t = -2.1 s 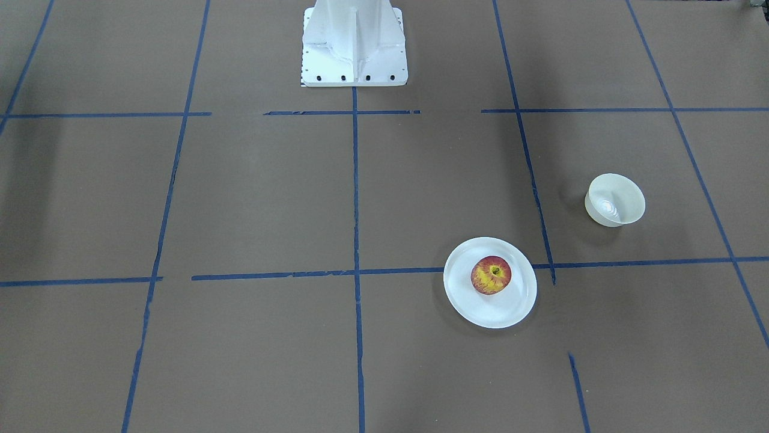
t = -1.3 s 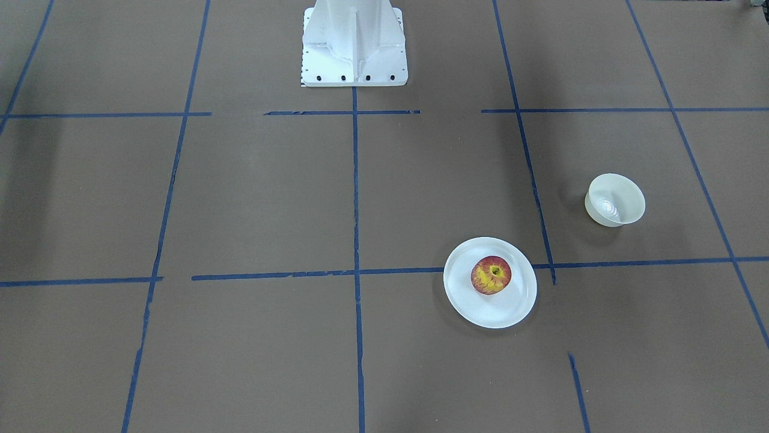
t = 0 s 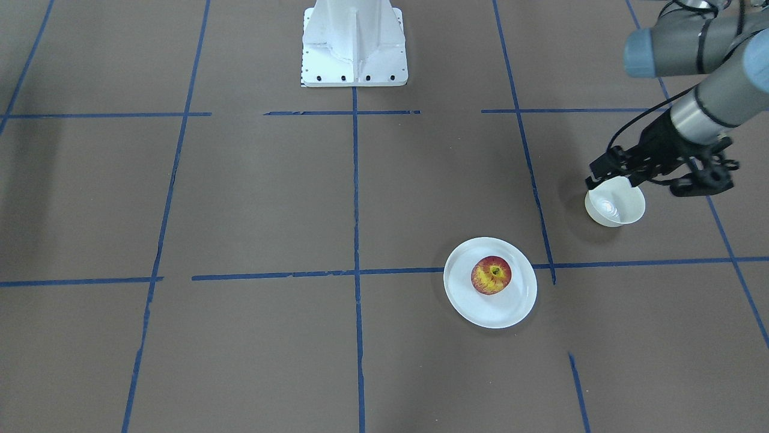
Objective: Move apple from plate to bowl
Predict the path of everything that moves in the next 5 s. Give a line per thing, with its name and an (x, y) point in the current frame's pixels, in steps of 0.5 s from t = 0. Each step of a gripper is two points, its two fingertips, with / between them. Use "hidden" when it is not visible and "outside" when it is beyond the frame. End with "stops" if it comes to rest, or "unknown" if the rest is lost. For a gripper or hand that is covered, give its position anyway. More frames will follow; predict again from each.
red and yellow apple: (490, 274) (490, 274) (490, 274) (492, 275) (494, 276) (512, 261) (574, 198) (607, 176) (620, 183) (616, 192) (614, 197)
robot's left gripper: (629, 183)/(590, 185) (539, 247)/(498, 257) (518, 262)/(478, 273) (511, 269)/(471, 279) (506, 273)/(468, 282) (517, 268)/(486, 275) (584, 192)/(553, 194) (622, 176)/(592, 175) (628, 186)/(599, 186) (624, 196)/(595, 197) (623, 200)/(595, 201)

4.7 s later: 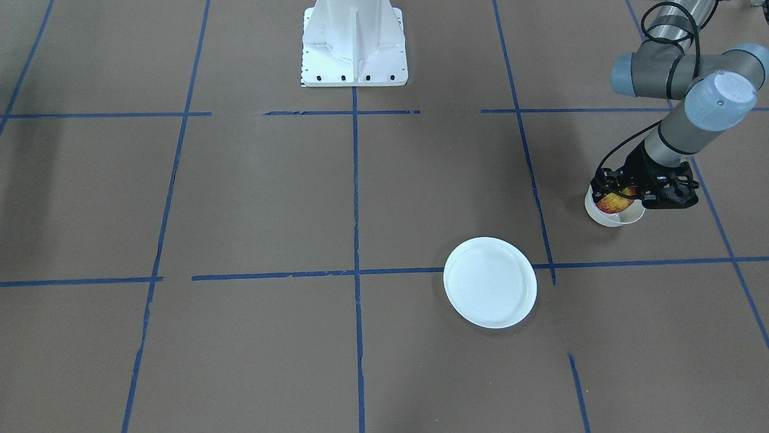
robot's left gripper: (622, 200)/(593, 201) (624, 200)/(595, 201) (631, 197)/(593, 199) (664, 181)/(624, 181) outside/(732, 136) outside outside outside outside outside outside

